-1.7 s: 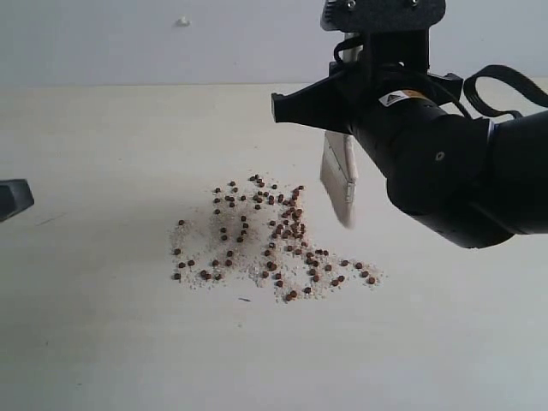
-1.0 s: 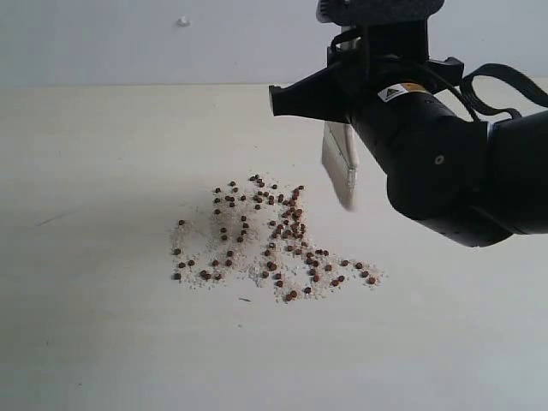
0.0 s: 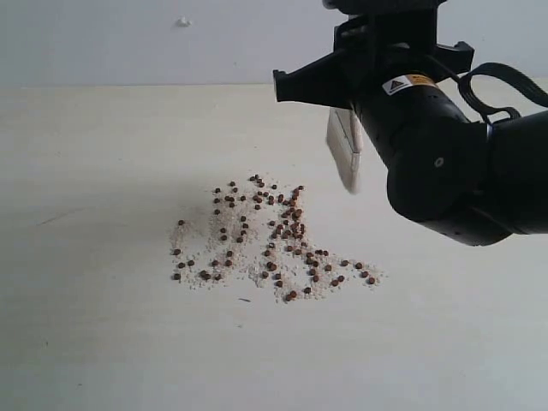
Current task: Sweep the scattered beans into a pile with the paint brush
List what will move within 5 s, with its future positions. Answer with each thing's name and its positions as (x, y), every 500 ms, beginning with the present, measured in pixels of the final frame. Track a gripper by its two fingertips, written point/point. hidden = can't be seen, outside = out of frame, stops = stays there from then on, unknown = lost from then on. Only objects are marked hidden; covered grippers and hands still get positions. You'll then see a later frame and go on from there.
wooden paint brush: (348, 110) (340, 88) (331, 67) (231, 124) (156, 184) (187, 179) (219, 173) (227, 170) (204, 165) (212, 150) (232, 147)
robot's right gripper: (338, 35)/(349, 34) outside outside (244, 60)/(252, 61) (163, 125)/(171, 126) (189, 138)/(198, 139) (227, 130)/(236, 129) (242, 129)/(250, 129) (209, 106)/(218, 106) (222, 79)/(231, 82) (238, 100)/(245, 103)

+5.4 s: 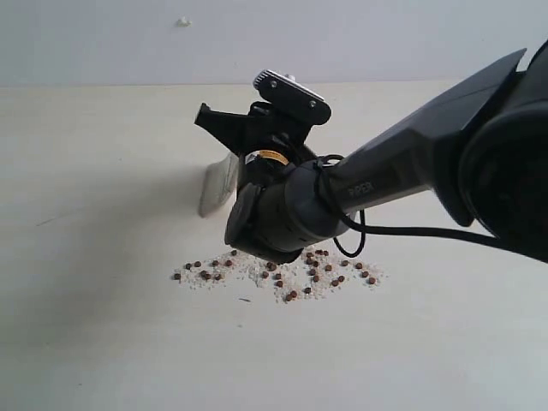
wooden paint brush: (240, 154) (248, 139) (256, 124) (257, 109) (214, 146) (197, 194) (189, 231) (216, 221) (250, 212) (241, 195) (303, 158)
brown beans and white grains: (276, 242) (278, 242) (280, 242) (281, 242) (281, 242) (281, 242) (282, 242) (287, 242) (296, 242) hidden (296, 242)
robot's right gripper: (260, 110)/(267, 113) (284, 110)/(291, 113) (296, 108)/(303, 111) (268, 39)/(277, 41) (217, 83)/(226, 83) (179, 148)/(188, 149) (191, 170)/(201, 171) (222, 165)/(232, 164) (250, 159)/(259, 157) (214, 133)/(224, 130) (266, 86)/(276, 82)

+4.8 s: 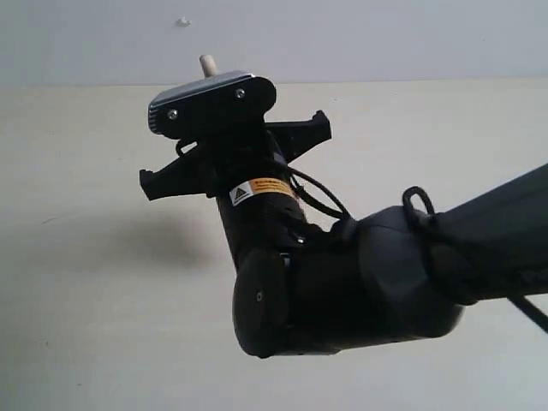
wooden paint brush: (235, 184) (357, 132) (349, 116) (338, 154) (353, 188) (449, 201) (456, 197) (451, 201) (431, 223) (382, 219) (343, 215)
robot's right gripper: (214, 108)/(224, 105) (341, 52)/(351, 50) (341, 37)/(347, 35) (327, 162)/(328, 158) (307, 94)/(310, 91) (469, 134)/(478, 134) (459, 130)/(470, 129) (448, 135)/(459, 134) (427, 165)/(438, 165) (371, 157)/(380, 157) (324, 158)/(333, 157)

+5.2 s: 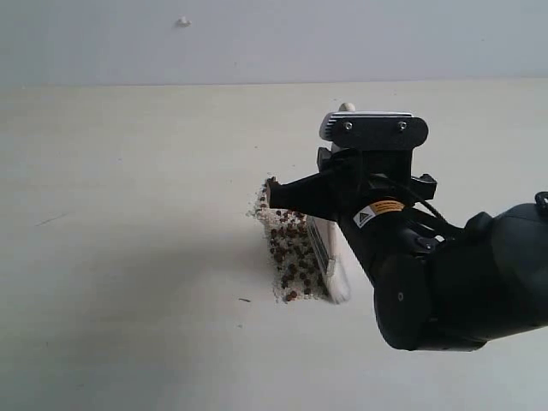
wooden paint brush: (332, 214) (345, 194) (384, 171) (349, 118) (300, 86) (282, 58) (282, 85) (279, 111) (288, 89) (314, 67) (318, 83)
robot's right gripper: (320, 157)/(329, 157) (331, 135)/(340, 135) (385, 111)/(396, 110) (329, 31)/(336, 26) (274, 32)/(276, 27) (258, 14)/(260, 9) (257, 54)/(258, 50) (254, 74)/(255, 71) (260, 52)/(261, 48) (284, 14)/(285, 10) (296, 62)/(297, 55)

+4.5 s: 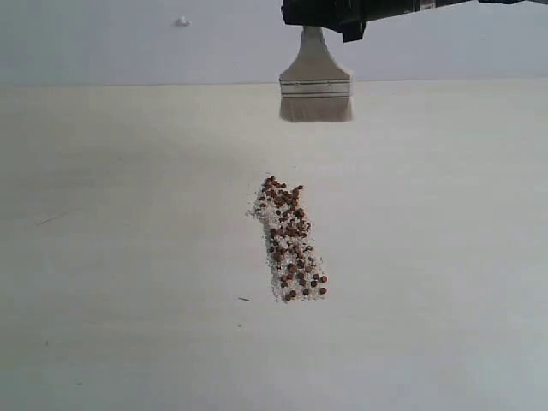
wooden paint brush: (314, 67) (318, 83) (319, 96) (309, 99) (301, 125) (292, 151) (286, 164) (282, 168) (277, 169) (267, 130) (258, 101)
brown beans and white grains: (289, 240) (289, 240) (289, 240) (289, 240) (289, 242) (289, 243) (288, 246) (287, 249) stops
robot's right gripper: (284, 14)/(285, 10) (296, 62)/(297, 55) (290, 52)/(291, 46) (287, 72)/(289, 66) (286, 96)/(288, 90) (263, 131)/(263, 125) (256, 143)/(256, 138) (239, 156)/(239, 151) (239, 138)/(239, 133) (236, 110)/(236, 104) (224, 63)/(225, 56)

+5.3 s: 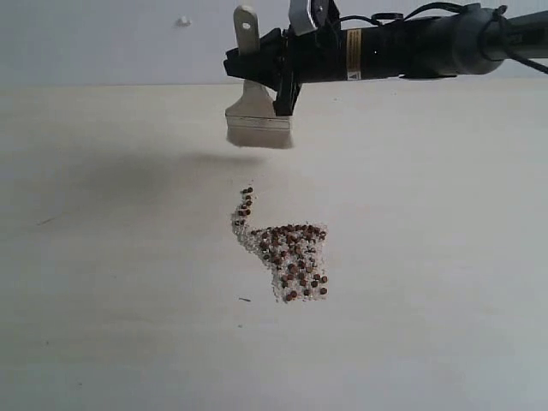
wooden paint brush: (256, 99) (252, 125) (257, 146) (240, 172) (245, 190) (247, 172) (246, 134) (245, 122) (237, 135) (223, 152) (208, 172)
robot's right gripper: (226, 66)/(228, 60) (223, 95)/(225, 90) (227, 123)/(228, 119) (192, 145)/(193, 141) (201, 165)/(202, 162) (205, 136)/(205, 131) (203, 95)/(204, 90) (234, 4)/(240, 3) (239, 44)/(247, 46) (222, 49)/(232, 53) (224, 109)/(234, 112)

